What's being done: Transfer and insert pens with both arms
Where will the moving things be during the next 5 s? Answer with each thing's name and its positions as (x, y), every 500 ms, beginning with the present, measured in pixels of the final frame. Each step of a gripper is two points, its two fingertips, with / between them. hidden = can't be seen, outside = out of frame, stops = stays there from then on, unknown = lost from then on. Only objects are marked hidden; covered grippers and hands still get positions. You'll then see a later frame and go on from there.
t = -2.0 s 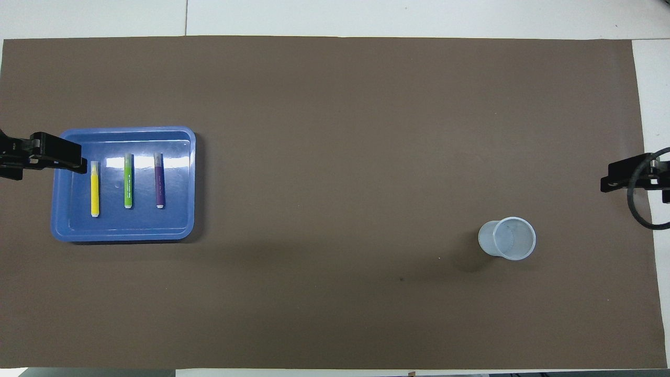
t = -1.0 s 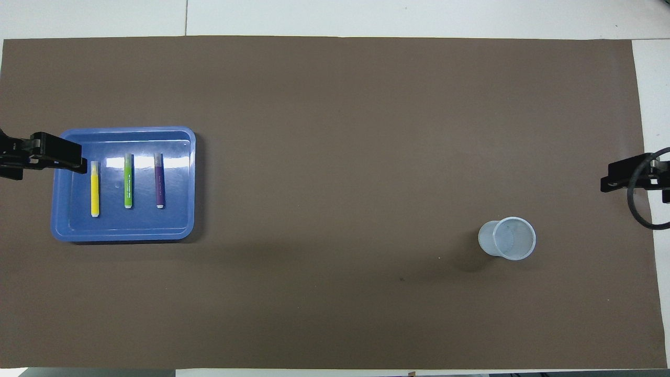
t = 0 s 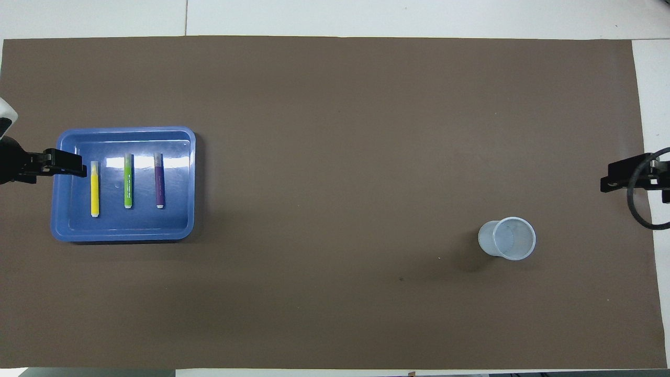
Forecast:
yellow pen: (95, 190) (95, 190) (95, 190) (95, 190) (95, 190) (98, 190) (97, 189) (101, 179) (184, 192) (292, 206) (325, 214)
robot's left gripper: (80, 168)/(33, 174) (93, 167)/(53, 170) (109, 175)/(73, 176) (112, 180)/(81, 181) (106, 181)/(90, 182) (101, 181)/(95, 182) (93, 174)/(86, 175) (114, 168)/(107, 173) (200, 188)/(196, 197) (290, 199)/(289, 209) (337, 212)/(338, 222)
robot's right gripper: (662, 194)/(604, 184) (662, 194)/(604, 184) (662, 194)/(604, 184) (662, 194)/(604, 184) (662, 194)/(604, 184) (662, 194)/(604, 184) (662, 194)/(604, 184) (659, 194)/(601, 184) (596, 194)/(548, 185) (545, 203)/(512, 180) (440, 217)/(395, 195)

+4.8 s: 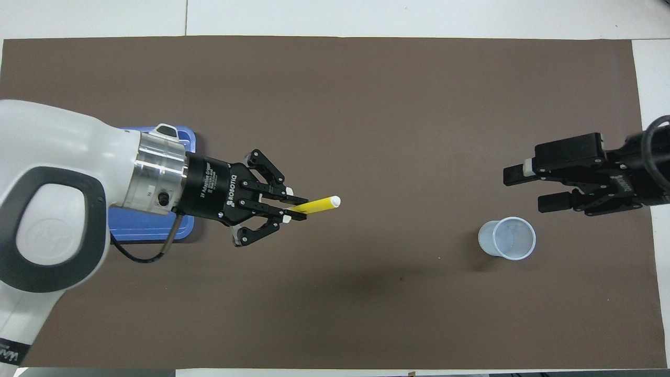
yellow pen: (308, 208) (347, 222) (350, 220) (348, 219) (347, 216) (347, 214) (393, 212) (473, 217) (523, 226) (517, 232) (510, 233)
robot's left gripper: (322, 209)/(322, 219) (345, 220)/(347, 230) (344, 218)/(346, 228) (343, 216)/(345, 226) (341, 214)/(343, 224) (334, 201)/(342, 236) (319, 186)/(332, 240) (298, 171)/(312, 223) (270, 183)/(275, 236) (205, 208)/(185, 254) (128, 194)/(89, 225)
robot's right gripper: (493, 208)/(455, 184) (402, 222)/(356, 200) (388, 211)/(348, 191) (374, 215)/(346, 202) (366, 212)/(357, 208) (369, 208)/(360, 204) (437, 202)/(428, 202) (520, 206)/(511, 211) (533, 224)/(525, 228) (525, 227)/(517, 231) (526, 233)/(516, 238)

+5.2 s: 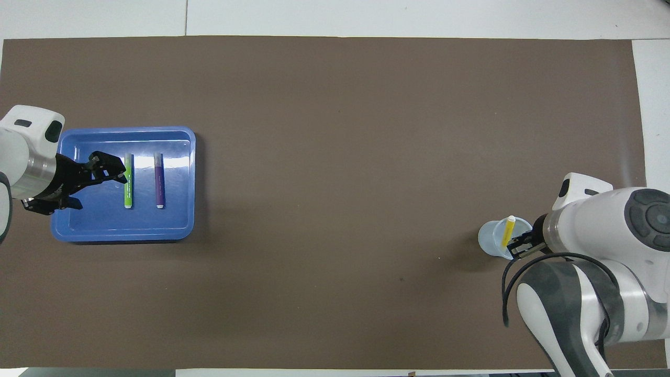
green pen: (129, 181) (129, 181) (129, 181) (129, 181) (127, 181) (119, 178) (121, 177) (178, 197) (229, 216) (251, 229) (254, 231)
robot's left gripper: (118, 175)/(77, 197) (116, 170)/(75, 174) (136, 179)/(100, 178) (139, 180)/(113, 178) (130, 178)/(124, 178) (123, 174)/(116, 175) (118, 168)/(112, 172) (189, 191)/(184, 200) (250, 222)/(247, 232) (256, 226)/(253, 236) (256, 226)/(253, 235)
robot's right gripper: (528, 233)/(514, 240) (540, 215)/(500, 235) (489, 214)/(451, 220) (421, 208)/(387, 193) (354, 215)/(324, 185) (342, 225)/(311, 195) (332, 218)/(300, 188) (309, 217)/(276, 186) (286, 229)/(250, 202) (281, 237)/(252, 224) (273, 239)/(255, 232)

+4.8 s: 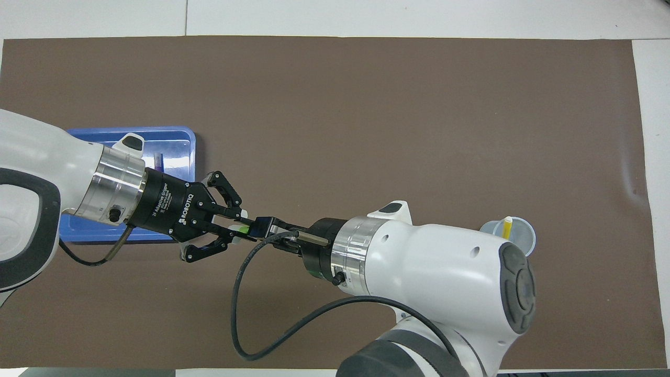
green pen: (252, 229) (256, 232) (286, 223) (421, 219) (509, 225) (518, 237) (509, 236) (505, 230) hidden (504, 229) (504, 229)
robot's left gripper: (256, 226)/(253, 236) (258, 227)/(255, 236) (255, 213)/(250, 235) (233, 192)/(216, 245) (191, 184)/(162, 223) (169, 174)/(130, 193) (163, 178)/(125, 182) (175, 182)/(139, 182) (173, 177)/(142, 176) (167, 177)/(152, 177) (163, 176)/(156, 176)
robot's right gripper: (279, 239)/(252, 228) (267, 237)/(259, 234) (289, 228)/(280, 225) (432, 212)/(423, 213) (535, 220)/(527, 225) (525, 239)/(518, 244) (531, 230)/(508, 247) (476, 208)/(437, 223) (352, 222)/(313, 202) (318, 233)/(285, 201) (313, 238)/(280, 207)

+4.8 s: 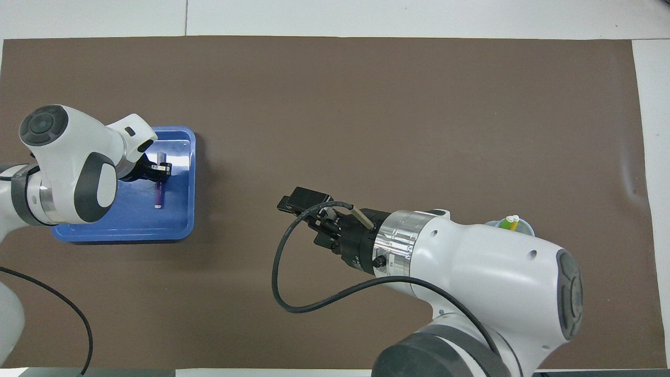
purple pen: (160, 181) (166, 185) (172, 188) (208, 208) (250, 232) (253, 234) (252, 233) (252, 232) (249, 230) (268, 231) (336, 231)
robot's left gripper: (163, 176)/(156, 176) (154, 174)/(147, 175) (160, 175)/(153, 180) (237, 204)/(232, 213) (255, 229)/(251, 238) (253, 229)/(250, 238) (252, 227)/(249, 237) (251, 227)/(248, 236) (249, 225)/(246, 234) (249, 200)/(236, 241) (234, 185)/(217, 240)
robot's right gripper: (313, 238)/(280, 207) (313, 238)/(280, 207) (307, 238)/(274, 206) (294, 242)/(261, 210) (282, 238)/(256, 214) (269, 247)/(246, 229) (267, 244)/(249, 230) (267, 241)/(253, 229) (265, 238)/(258, 233) (279, 238)/(272, 233) (412, 235)/(403, 235)

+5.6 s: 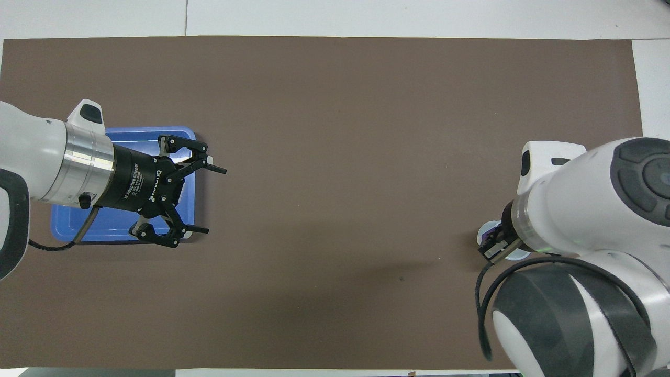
purple pen: (494, 236) (511, 230) (508, 239) (501, 237) stops
robot's left gripper: (218, 165)/(204, 219) (195, 170)/(161, 212) (121, 176)/(67, 198) (74, 194)/(8, 202) (84, 192)/(20, 196) (93, 185)/(31, 191) stops
robot's right gripper: (512, 224)/(505, 231) (519, 230)/(514, 238) (520, 232)/(513, 241) (534, 211)/(507, 249) (544, 200)/(502, 229) (646, 187)/(588, 208) (648, 176)/(589, 191) outside/(619, 188) (666, 183)/(607, 188) (664, 182)/(606, 187) (658, 180)/(599, 186)

